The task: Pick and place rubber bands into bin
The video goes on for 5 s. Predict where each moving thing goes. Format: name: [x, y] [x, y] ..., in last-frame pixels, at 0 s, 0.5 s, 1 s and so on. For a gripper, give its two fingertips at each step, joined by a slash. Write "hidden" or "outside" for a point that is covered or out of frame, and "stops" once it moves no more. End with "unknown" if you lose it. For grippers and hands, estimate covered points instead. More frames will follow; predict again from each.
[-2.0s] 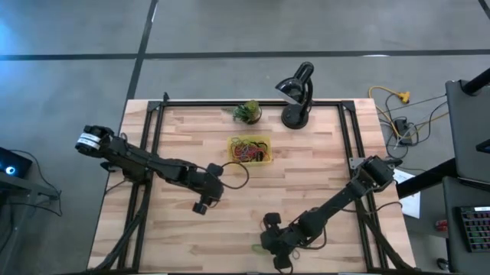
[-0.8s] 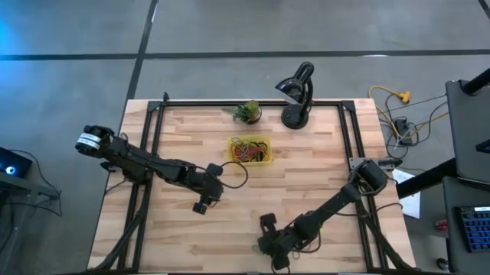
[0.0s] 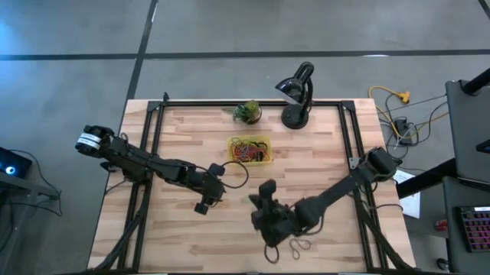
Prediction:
green rubber band: [250, 201] [250, 154] hidden hidden [260, 147] stops
robot's left gripper: [226, 193]/[223, 200] [226, 193]/[223, 200] [227, 194]/[224, 201] [227, 194]/[224, 200] [227, 194]/[224, 200] [229, 194]/[226, 201] [237, 198]/[233, 205] [238, 203]/[234, 210] stops
robot's right gripper: [250, 196]/[250, 196] [255, 152]/[255, 152] [265, 145]/[265, 145] [263, 146]/[263, 146] [261, 150]/[263, 145] [266, 169]/[268, 162] [285, 217]/[285, 211] [293, 238]/[293, 233] [292, 242]/[293, 238] [292, 240]/[292, 239] [279, 227]/[279, 227]

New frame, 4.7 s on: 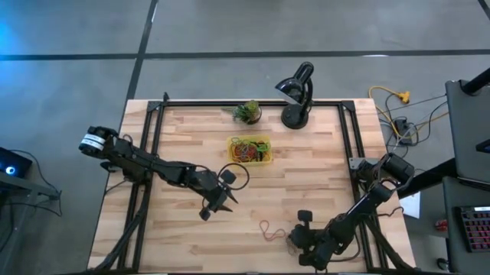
black rubber band: [295, 245] hidden hidden hidden hidden hidden [254, 152] stops
robot's left gripper: [237, 203]/[233, 210] [236, 203]/[232, 210] [232, 203]/[228, 210] [231, 203]/[227, 210] [231, 203]/[227, 210] [231, 203]/[227, 210] [231, 203]/[227, 210] [245, 213]/[240, 219] [256, 224]/[251, 230] [261, 234]/[255, 239] [268, 234]/[262, 239]
robot's right gripper: [289, 237]/[289, 237] [273, 214]/[273, 214] [264, 169]/[264, 169] [256, 145]/[256, 145] [255, 145]/[255, 144] [253, 149]/[254, 144] [253, 152]/[256, 146] [274, 177]/[276, 171] [288, 184]/[290, 179] [296, 186]/[298, 183] [296, 185]/[297, 182]

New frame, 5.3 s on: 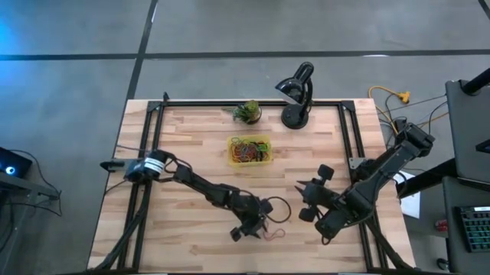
red rubber band: [271, 231] [271, 231] [271, 231] [270, 230] [260, 219] [247, 189] [243, 158] [243, 149] stops
robot's left gripper: [267, 233]/[261, 238] [266, 230]/[262, 235] [264, 230]/[263, 231] [262, 228]/[262, 228] [253, 213]/[253, 213] [243, 182]/[243, 182] [243, 145]/[243, 145] [244, 142]/[244, 142] [243, 141]/[243, 143] [243, 136]/[243, 143] [228, 123]/[229, 131]
robot's right gripper: [296, 186]/[297, 182] [295, 186]/[297, 183] [295, 186]/[297, 183] [295, 186]/[297, 183] [295, 186]/[297, 183] [295, 186]/[296, 183] [295, 186]/[296, 183] [295, 186]/[296, 183] [295, 186]/[296, 183] [293, 175]/[294, 172] [296, 155]/[298, 152]

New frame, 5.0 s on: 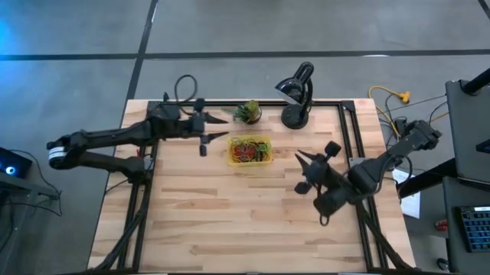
robot's left gripper: [228, 123]/[229, 131] [209, 111]/[211, 118] [204, 120]/[205, 129] [190, 122]/[192, 130] [184, 126]/[186, 133] [187, 131]/[188, 137] [189, 139]/[189, 146] [188, 140]/[188, 148] [189, 142]/[190, 149] [195, 151]/[195, 158] [196, 159]/[195, 166]
robot's right gripper: [296, 155]/[298, 152] [274, 185]/[273, 181] [279, 156]/[279, 153] [302, 150]/[301, 147] [305, 145]/[306, 142] [304, 146]/[304, 143] [304, 150]/[304, 147] [313, 146]/[313, 143] [321, 149]/[321, 146] [312, 157]/[312, 154] [310, 158]/[310, 156]

